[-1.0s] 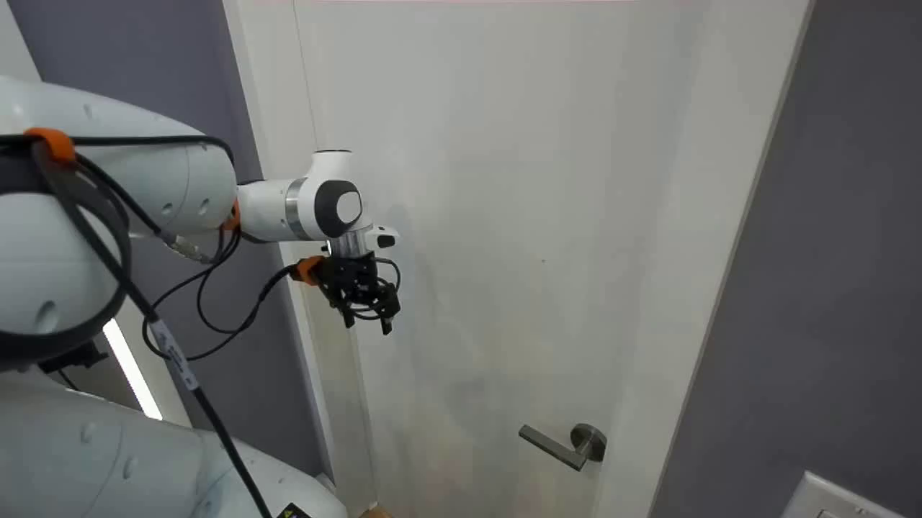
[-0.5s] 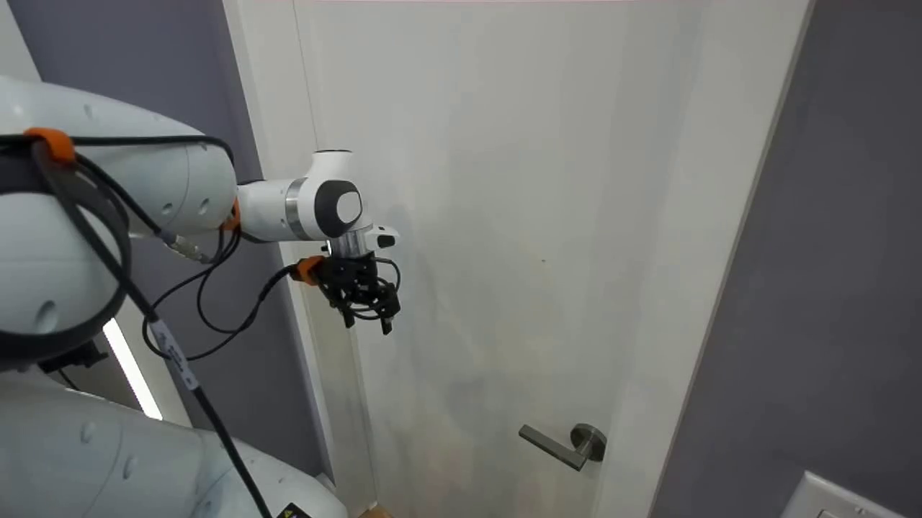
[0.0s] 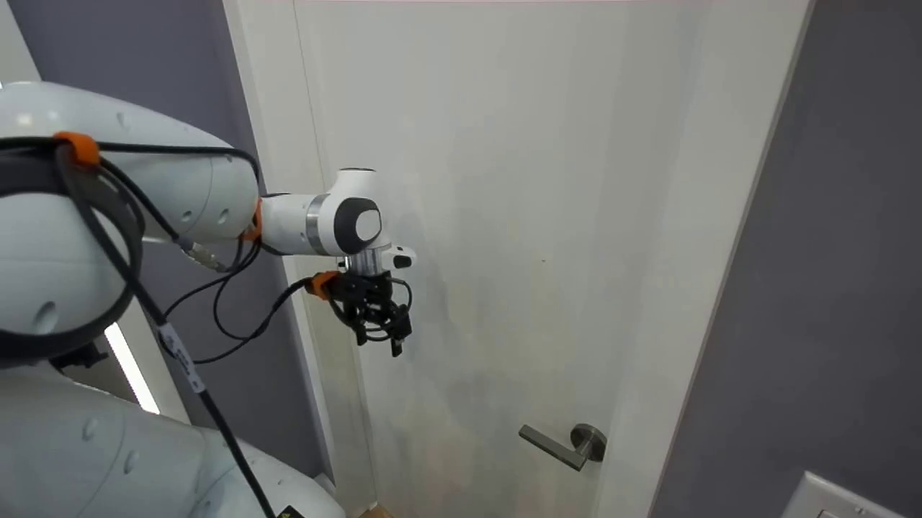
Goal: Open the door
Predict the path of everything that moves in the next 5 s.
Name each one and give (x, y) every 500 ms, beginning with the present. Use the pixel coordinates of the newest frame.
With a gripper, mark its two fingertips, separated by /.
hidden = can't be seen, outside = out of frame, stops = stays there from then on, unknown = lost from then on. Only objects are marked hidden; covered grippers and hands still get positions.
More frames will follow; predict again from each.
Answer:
gripper: (398, 353)/(366, 343) (429, 413)/(402, 390) (477, 413)/(455, 383) (486, 417)/(465, 385) (502, 442)/(482, 407) (525, 462)/(512, 421) (536, 466)/(530, 423) (537, 469)/(535, 425) (540, 468)/(540, 431) (544, 458)/(546, 440) (544, 456)/(547, 440)

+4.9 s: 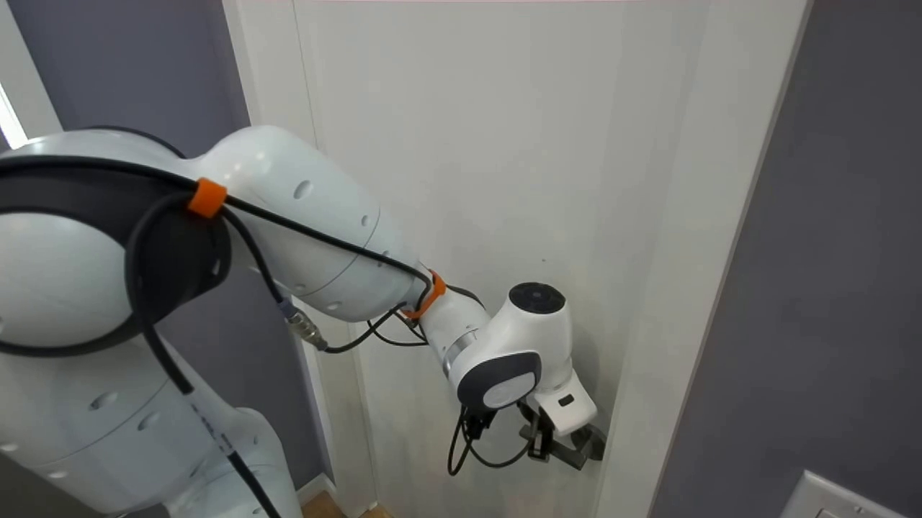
white door with metal lever handle: (493, 259) (496, 257) (501, 253) (506, 249) (513, 245) (517, 241) stops
gripper: (544, 457)/(547, 441) (549, 450)/(552, 434) (558, 438)/(560, 423) (564, 429)/(565, 412) (530, 400)/(525, 366) (526, 392)/(519, 355) (526, 387)/(519, 349) (539, 413)/(531, 371) (551, 414)/(540, 367) (545, 412)/(529, 361) (533, 396)/(514, 344)

